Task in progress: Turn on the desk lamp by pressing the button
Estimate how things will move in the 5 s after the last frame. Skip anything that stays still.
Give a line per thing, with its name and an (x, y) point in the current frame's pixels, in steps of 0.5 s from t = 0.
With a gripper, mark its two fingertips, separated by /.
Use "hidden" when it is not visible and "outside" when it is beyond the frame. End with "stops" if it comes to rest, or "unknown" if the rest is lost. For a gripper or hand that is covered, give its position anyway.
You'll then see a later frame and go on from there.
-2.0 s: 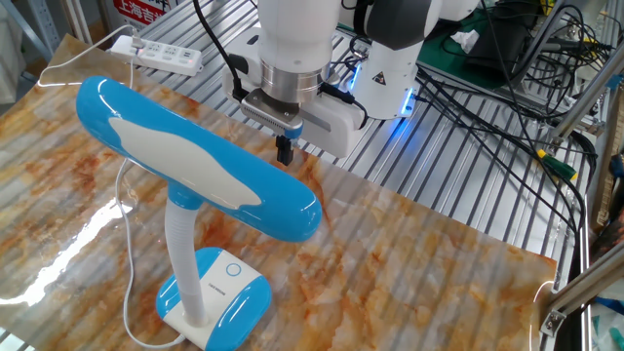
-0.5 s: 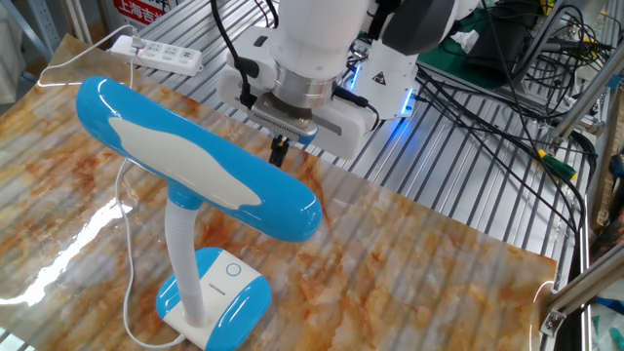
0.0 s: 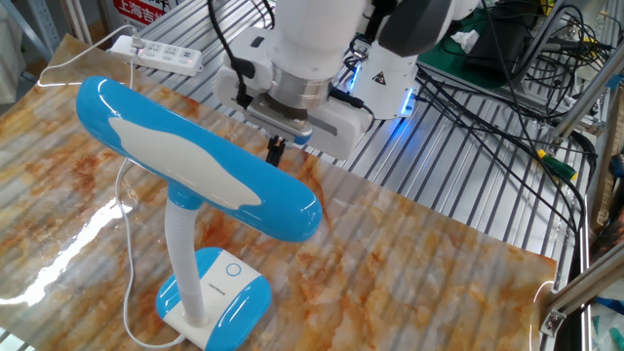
gripper: (271, 162)/(271, 162) (267, 163)/(267, 163) (277, 162)/(277, 162) (289, 162)/(289, 162) (289, 162)/(289, 162) (289, 162)/(289, 162) (286, 172)/(286, 172) (281, 183)/(281, 183) (275, 198)/(275, 198) (269, 209)/(269, 209) (265, 214)/(265, 214)

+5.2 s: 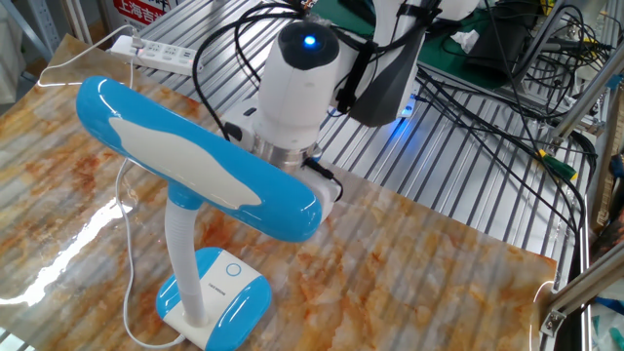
gripper: (262, 216)/(262, 216) (260, 218)/(260, 218) (260, 217)/(260, 217) (261, 222)/(261, 222) (260, 241)/(260, 241) (254, 248)/(254, 248) (245, 249)/(245, 249) (243, 258)/(243, 258) (243, 258)/(243, 258) (237, 258)/(237, 258) (234, 261)/(234, 261)

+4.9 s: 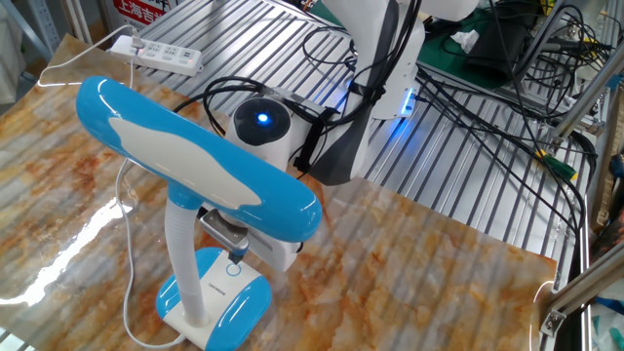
gripper: (234, 260)/(234, 260) (234, 264)/(234, 264) (233, 264)/(233, 264) (231, 267)/(231, 267) (231, 268)/(231, 268) (230, 269)/(230, 269) (230, 269)/(230, 269) (228, 272)/(228, 272) (227, 273)/(227, 273) (226, 274)/(226, 274) (230, 270)/(230, 270)

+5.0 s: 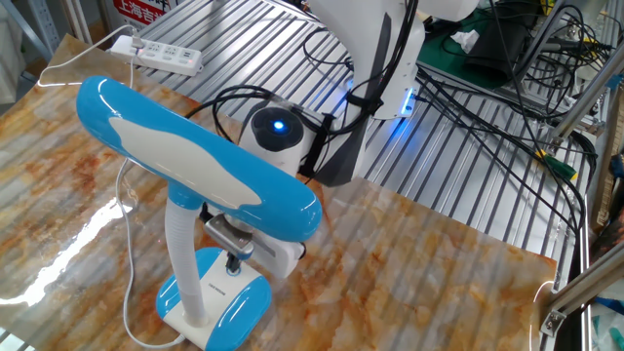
gripper: (232, 268)/(232, 268) (237, 262)/(237, 262) (238, 256)/(238, 256) (243, 238)/(243, 238) (251, 230)/(251, 230) (261, 218)/(261, 218) (264, 217)/(264, 217) (275, 213)/(275, 213) (279, 211)/(279, 211) stops

